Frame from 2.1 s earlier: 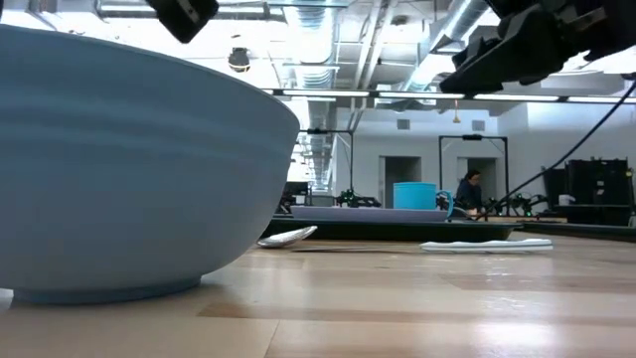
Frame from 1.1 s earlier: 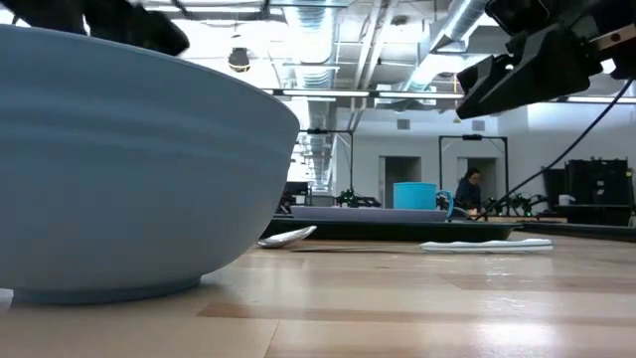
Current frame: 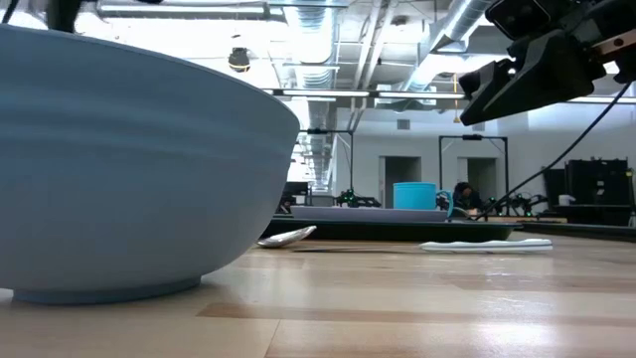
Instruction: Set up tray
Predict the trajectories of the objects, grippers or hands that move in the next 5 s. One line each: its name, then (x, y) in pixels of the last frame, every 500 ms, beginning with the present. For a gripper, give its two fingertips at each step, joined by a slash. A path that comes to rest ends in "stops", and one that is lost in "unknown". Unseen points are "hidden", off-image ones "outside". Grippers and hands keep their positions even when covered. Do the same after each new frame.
light blue bowl: (87, 161) (87, 161) (155, 164) (156, 168) (174, 157) (218, 124) (295, 50) (346, 99) (370, 169) (376, 187) (378, 192)
robot's left gripper: (50, 83)/outside (62, 112)/outside (33, 143)/outside (66, 151)/outside (71, 160)/(20, 164) (99, 159)/(98, 159) (263, 34)/(263, 34) (342, 108)/(342, 108) (355, 174)/(355, 174) (351, 183)/(351, 183) (349, 183)/(346, 183)
robot's right gripper: (487, 116)/(467, 122) (487, 116)/(467, 122) (488, 118)/(468, 123) (488, 118)/(468, 123) (491, 122)/(471, 127) (493, 124)/(472, 129) (492, 123)/(471, 128) (508, 141)/(485, 144) (541, 153)/(515, 157) (561, 154)/(532, 159) (560, 154)/(532, 159)

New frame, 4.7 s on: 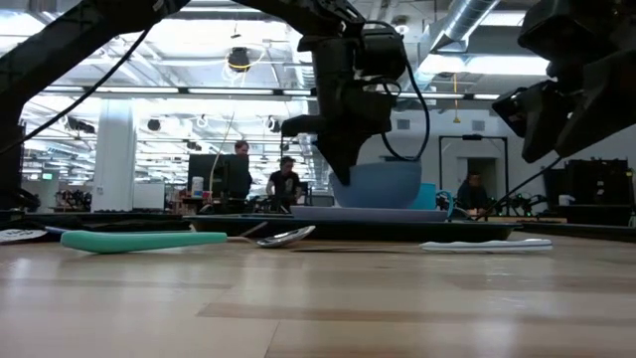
robot's left gripper: (348, 183)/(347, 183) (349, 182)/(344, 184) (324, 172)/(311, 176) (303, 39)/(298, 36) (215, 14)/(215, 12) (46, 159)/(38, 159) (29, 204)/(19, 206) (36, 207)/(26, 209) (28, 233)/(13, 238) (40, 196)/(24, 196) (20, 206)/(3, 206)
robot's right gripper: (560, 154)/(532, 159) (560, 154)/(531, 159) (560, 154)/(532, 159) (556, 150)/(529, 156) (551, 142)/(525, 151) (547, 138)/(520, 146) (543, 131)/(516, 139) stops

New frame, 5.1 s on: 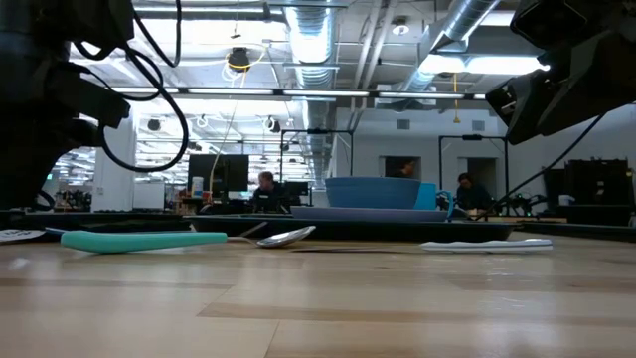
black cloth napkin: (87, 223) (87, 223) (87, 223) (87, 223) (89, 222) (92, 222) (94, 222) (91, 222) (93, 212) (119, 197) (137, 184)
blue-handled fork: (157, 234) (157, 234) (157, 234) (157, 234) (167, 234) (180, 235) (193, 236) stops
robot's left gripper: (21, 206)/(4, 206) (19, 206)/(4, 206) (37, 205)/(6, 207) (7, 225)/outside (13, 244)/outside (20, 245)/(19, 245) (49, 241)/(49, 241) (51, 238)/(51, 238) (59, 204)/(59, 204) (106, 161)/(106, 161) (110, 164)/(110, 164)

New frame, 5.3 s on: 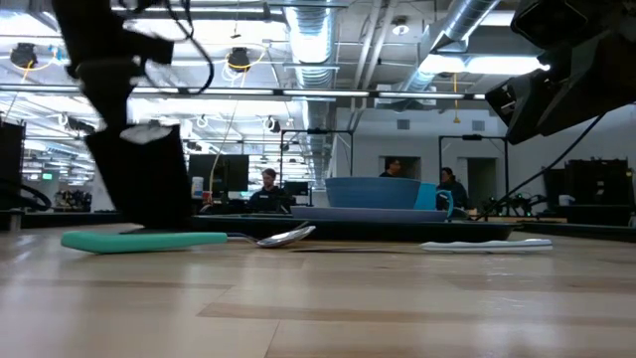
black cloth napkin: (141, 178) (189, 129) (236, 119) (265, 148) (276, 171) (266, 202) (266, 203) (262, 205) (257, 208) (251, 210) (251, 217)
robot's left gripper: (122, 138)/(122, 138) (180, 62)/(180, 62) (224, 66)/(224, 66) (260, 107)/(260, 107) (270, 144)/(270, 144) (255, 191)/(255, 191) (249, 196)/(249, 196) (247, 195)/(247, 195) (246, 196)/(246, 196) (225, 208)/(226, 208) (213, 222)/(214, 222)
robot's right gripper: (542, 132)/(515, 140) (542, 132)/(515, 140) (542, 132)/(515, 139) (529, 136)/(505, 142) (532, 139)/(507, 146) (537, 141)/(512, 147) stops

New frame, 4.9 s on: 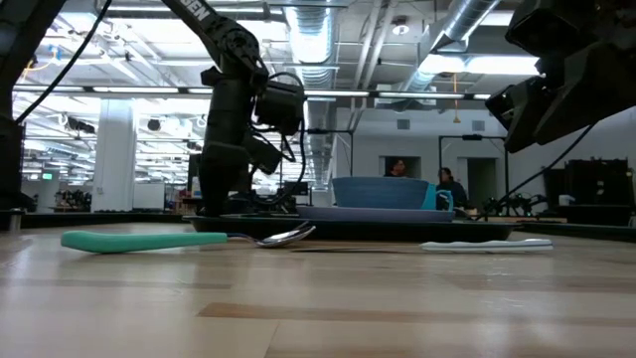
robot's left gripper: (209, 223)/(210, 224) (235, 223)/(238, 220) (239, 213)/(242, 211) (234, 212)/(237, 216) (238, 217)/(238, 217) (236, 223)/(236, 223) (253, 227)/(253, 227) (246, 228)/(246, 228) (246, 228)/(246, 228) (245, 218)/(247, 218) (267, 112)/(268, 107)

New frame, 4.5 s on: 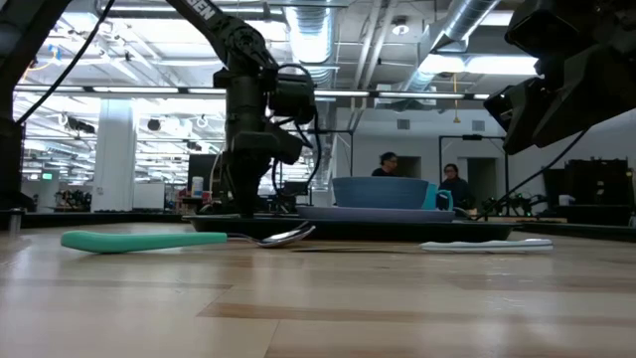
robot's left gripper: (245, 218)/(247, 218) (267, 112)/(268, 107) outside (190, 115)/(187, 112) (167, 194)/(164, 194) (162, 217)/(160, 218) (157, 223)/(152, 225) (182, 218)/(178, 218) (210, 203)/(206, 201) (233, 205)/(227, 207) (228, 211)/(222, 212)
robot's right gripper: (537, 144)/(512, 150) (543, 143)/(516, 149) (548, 128)/(525, 141) (555, 122)/(533, 136) (582, 109)/(557, 125) (577, 102)/(554, 118) stops

